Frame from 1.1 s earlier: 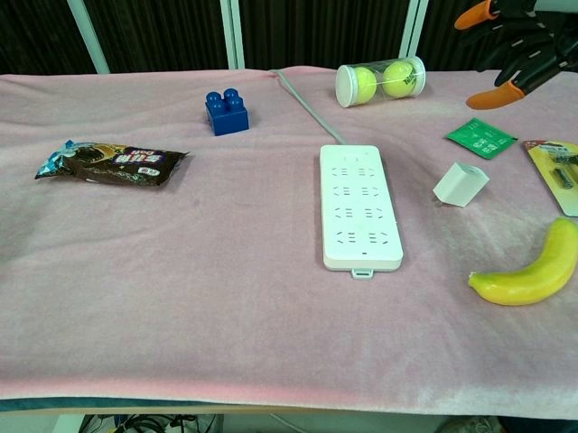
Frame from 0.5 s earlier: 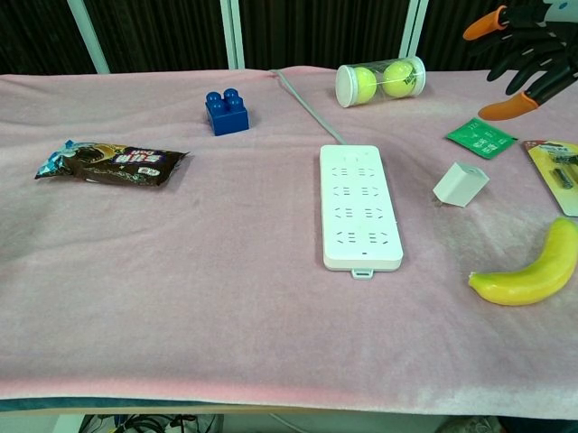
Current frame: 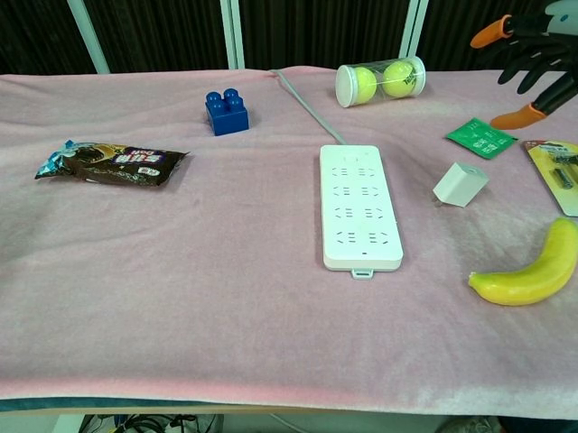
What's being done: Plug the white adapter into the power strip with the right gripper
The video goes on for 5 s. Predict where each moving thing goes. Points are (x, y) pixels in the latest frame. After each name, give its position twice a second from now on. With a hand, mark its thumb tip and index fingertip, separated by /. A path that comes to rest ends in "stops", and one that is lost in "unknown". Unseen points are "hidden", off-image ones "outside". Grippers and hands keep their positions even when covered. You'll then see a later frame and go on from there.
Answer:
white adapter: (461, 185) (461, 185) (461, 185) (461, 185) (461, 185) (461, 186) (452, 166) (439, 153) (410, 151) (394, 159) (387, 165)
five-fingered robot hand: (491, 123)/(471, 45) (494, 164)/(470, 105) (480, 189)/(459, 151) (463, 188)/(448, 164) (459, 190)/(445, 171) (457, 190)/(447, 174) (446, 171)/(436, 154) (432, 158)/(423, 140) (402, 157)/(396, 137) (386, 165)/(379, 144) (378, 171)/(371, 152)

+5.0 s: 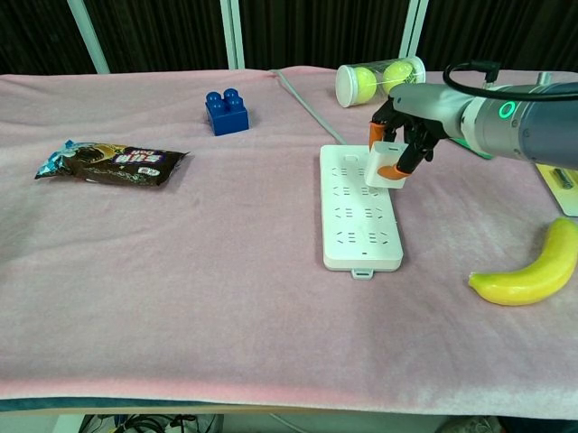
white adapter: (387, 165) (383, 167) (384, 170) (383, 177) (381, 176) (382, 179) stops
five-fingered robot hand: (378, 171)/(371, 152) (376, 173)/(368, 154) (377, 177)/(369, 158) (377, 183)/(368, 163) (372, 185)/(364, 165) (373, 192)/(364, 171) (374, 198)/(364, 177) (374, 201)/(362, 179) (375, 203)/(363, 181) (396, 206)/(365, 133) (563, 124)/(534, 29)

